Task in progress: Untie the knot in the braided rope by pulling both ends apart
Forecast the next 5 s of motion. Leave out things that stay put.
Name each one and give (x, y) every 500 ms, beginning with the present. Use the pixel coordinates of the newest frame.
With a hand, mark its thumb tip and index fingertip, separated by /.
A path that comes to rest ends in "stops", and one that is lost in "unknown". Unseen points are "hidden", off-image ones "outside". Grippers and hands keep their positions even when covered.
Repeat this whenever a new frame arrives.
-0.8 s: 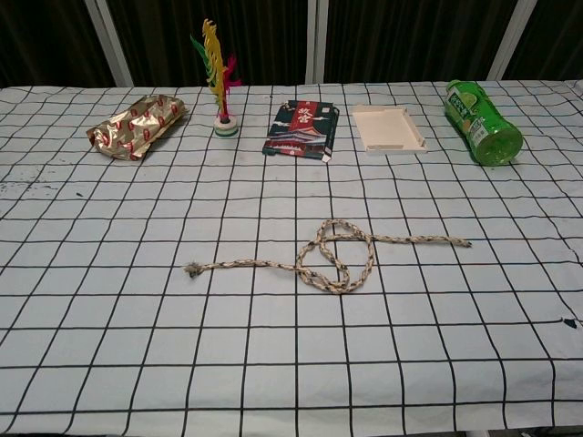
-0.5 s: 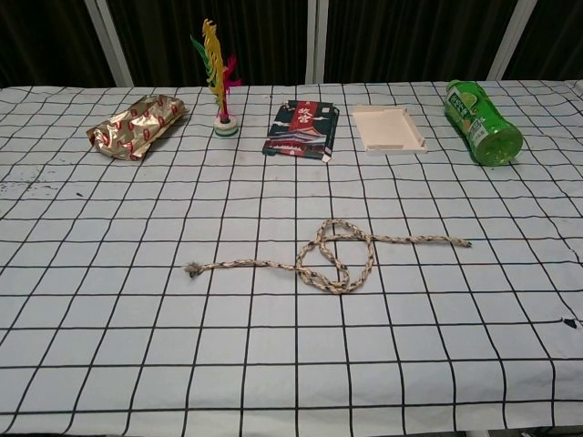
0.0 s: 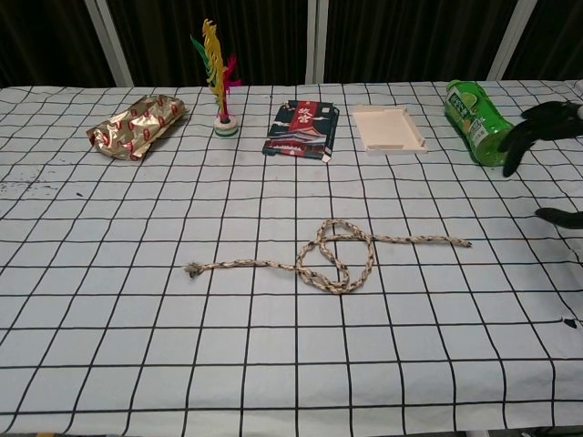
braided rope: (332, 258) (332, 258) (331, 257) (332, 256) (337, 250) (343, 244) stops
left robot hand: outside outside outside outside outside (130, 240)/(157, 198) (198, 258)/(213, 230) (225, 265)/(232, 245) (225, 266)/(229, 251) (227, 267)/(228, 257) (228, 262)/(226, 256)
right robot hand: (537, 213)/(506, 175) (429, 247)/(416, 224) (418, 243)/(409, 231) (413, 234)/(407, 229) (420, 207)/(416, 204) (429, 186)/(425, 182) (430, 188)/(426, 184) (430, 191)/(426, 187) stops

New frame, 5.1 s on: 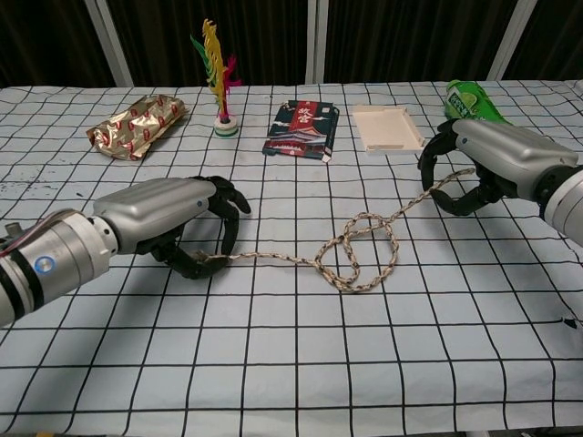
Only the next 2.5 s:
braided rope: (345, 244) (350, 220) (330, 217) (328, 192) (326, 221) (326, 220)
left robot hand: (228, 260)/(226, 254) (181, 197)/(180, 190) (87, 177)/(86, 170) (66, 201)/(63, 195) (75, 210)/(73, 204) (65, 205)/(88, 151)
right robot hand: (432, 192)/(428, 188) (487, 160)/(483, 157) (579, 168)/(573, 163) outside (581, 217)/(578, 211) (581, 208)/(567, 154)

